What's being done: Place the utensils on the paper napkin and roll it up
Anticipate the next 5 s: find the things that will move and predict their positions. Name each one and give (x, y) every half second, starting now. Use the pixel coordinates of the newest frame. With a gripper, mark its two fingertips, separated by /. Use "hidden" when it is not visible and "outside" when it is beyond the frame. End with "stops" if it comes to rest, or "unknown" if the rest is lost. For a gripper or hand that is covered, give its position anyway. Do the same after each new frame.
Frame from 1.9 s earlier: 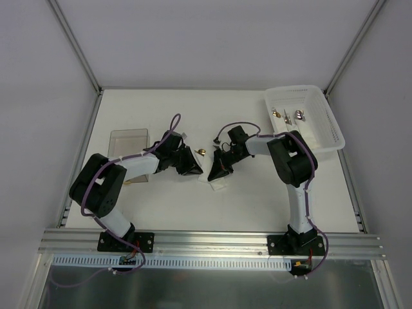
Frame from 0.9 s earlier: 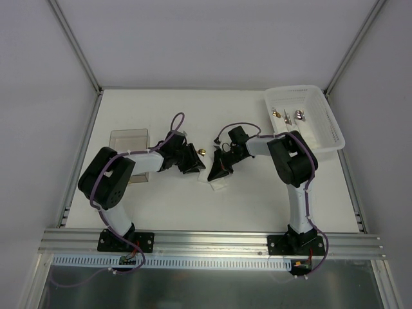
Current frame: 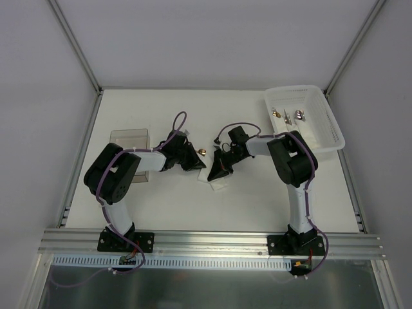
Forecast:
white napkin roll with gold utensils: (210, 169) (209, 169) (209, 169) (216, 164) (217, 164) (218, 162) (218, 161) (218, 156) (217, 154) stops
robot's left gripper: (205, 166)/(205, 166) (203, 163)/(204, 163) (207, 164)/(207, 164) (214, 159)/(214, 159) (215, 158)/(215, 158) (216, 156)/(217, 156) (216, 156)/(216, 156) (197, 140)/(203, 141) (205, 156)/(210, 157) (208, 156)/(213, 157) (208, 156)/(215, 157)
robot's right gripper: (208, 180)/(208, 180) (211, 165)/(218, 168) (219, 161)/(226, 164) (221, 168)/(225, 168) (222, 163)/(223, 161) (220, 164)/(221, 163) (217, 166)/(217, 166) (217, 161)/(218, 161) (216, 156)/(217, 157) (213, 155)/(214, 155) (212, 154)/(212, 155)

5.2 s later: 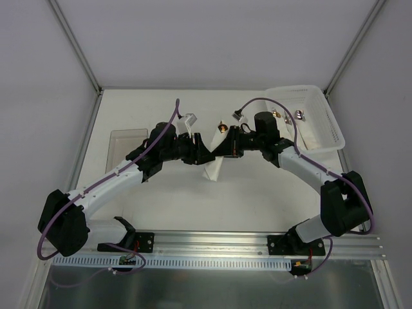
robot's left gripper: (208, 156)/(215, 157) (209, 155)/(216, 157) (209, 155)/(216, 157) (209, 156)/(217, 158) (214, 160)/(219, 160) (216, 160)/(220, 160) stops

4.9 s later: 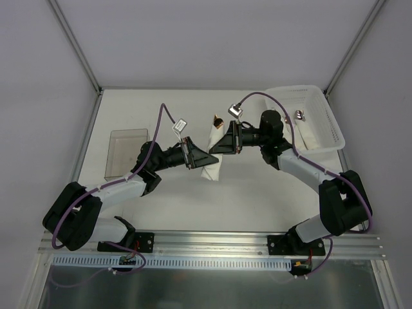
white napkin roll with gold utensils: (214, 149) (213, 156) (212, 147) (214, 137) (211, 122) (213, 121) (213, 121) (215, 123) (216, 125) (215, 128) (218, 132)
robot's left gripper: (218, 161)/(218, 161) (216, 167)/(217, 167) (213, 157)/(213, 156) (219, 146)/(219, 145) (217, 133)/(217, 132) (220, 133)/(220, 133) (219, 133)/(219, 133) (221, 134)/(221, 134) (221, 136)/(221, 136) (221, 138)/(221, 138) (208, 140)/(212, 141)
robot's right gripper: (209, 150)/(209, 150) (215, 131)/(216, 135) (227, 130)/(230, 133) (223, 140)/(227, 142) (223, 133)/(223, 135) (218, 128)/(218, 131) (213, 132)/(213, 134) (212, 128)/(212, 131) (210, 130)/(210, 131) (210, 132)/(210, 132) (212, 134)/(212, 135)

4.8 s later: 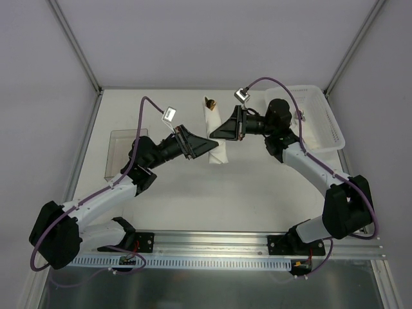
white napkin roll with gold utensils: (215, 131) (221, 133) (253, 132) (298, 121) (316, 118) (317, 122) (317, 126) (316, 126) (318, 130) (323, 141) (317, 141)
white plastic basket: (305, 120) (305, 120) (305, 120) (305, 120) (305, 120) (305, 120) (305, 120) (305, 119) (306, 123) (306, 133) (307, 135)
white napkin roll with gold spoons: hidden hidden (283, 129) (283, 129) (283, 129) (283, 129) (284, 129) (284, 128) (284, 131) (283, 137) (285, 139)
white napkin roll with silver fork: (294, 131) hidden (294, 131) (294, 131) (294, 131) (294, 131) (295, 131) (295, 130) (295, 133) (295, 141) (297, 143)
white napkin roll with silver spoon: (306, 130) (306, 130) (306, 130) (306, 130) (306, 130) (306, 130) (307, 130) (307, 129) (307, 132) (308, 142) (308, 144)
robot's left gripper: (214, 141)/(217, 142) (201, 139)/(204, 140) (205, 140)/(213, 142) (204, 145)/(215, 148) (202, 149)/(214, 152) (201, 151)/(214, 153) stops
robot's right gripper: (210, 135)/(210, 135) (214, 135)/(214, 135) (245, 137)/(246, 137) (310, 119)/(311, 118) (312, 122)/(313, 122) (317, 125)/(319, 124) (315, 132)/(317, 131) (315, 129)/(317, 129) (312, 133)/(314, 132) (315, 149)/(316, 149) (314, 143)/(315, 144)

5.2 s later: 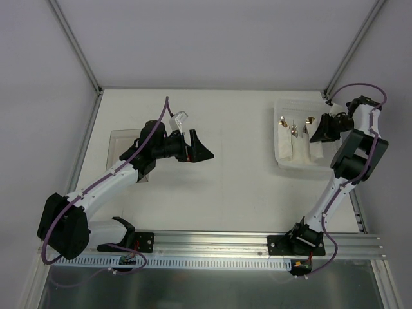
white napkin roll with gold utensils: (314, 139) (303, 139) (299, 140) (296, 139) (295, 140) (296, 142) (300, 143) (302, 143) stops
robot's right gripper: (311, 142)/(313, 142) (298, 142)/(300, 143) (295, 144)/(296, 145) (293, 142)/(294, 143) (291, 143)/(292, 144) (290, 143)/(293, 146) (291, 143)/(298, 147) (295, 142)/(304, 146) (301, 137)/(310, 141) (312, 142)/(314, 143) (314, 136)/(315, 136)

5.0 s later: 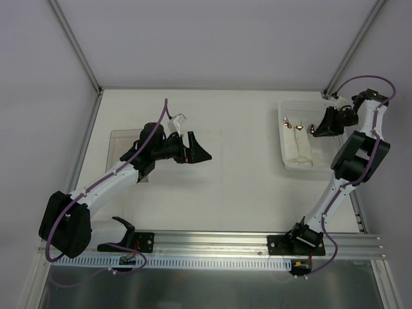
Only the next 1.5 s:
robot's right gripper: (314, 136)/(315, 136) (311, 140)/(311, 141) (308, 145)/(309, 145) (312, 149)/(312, 149)

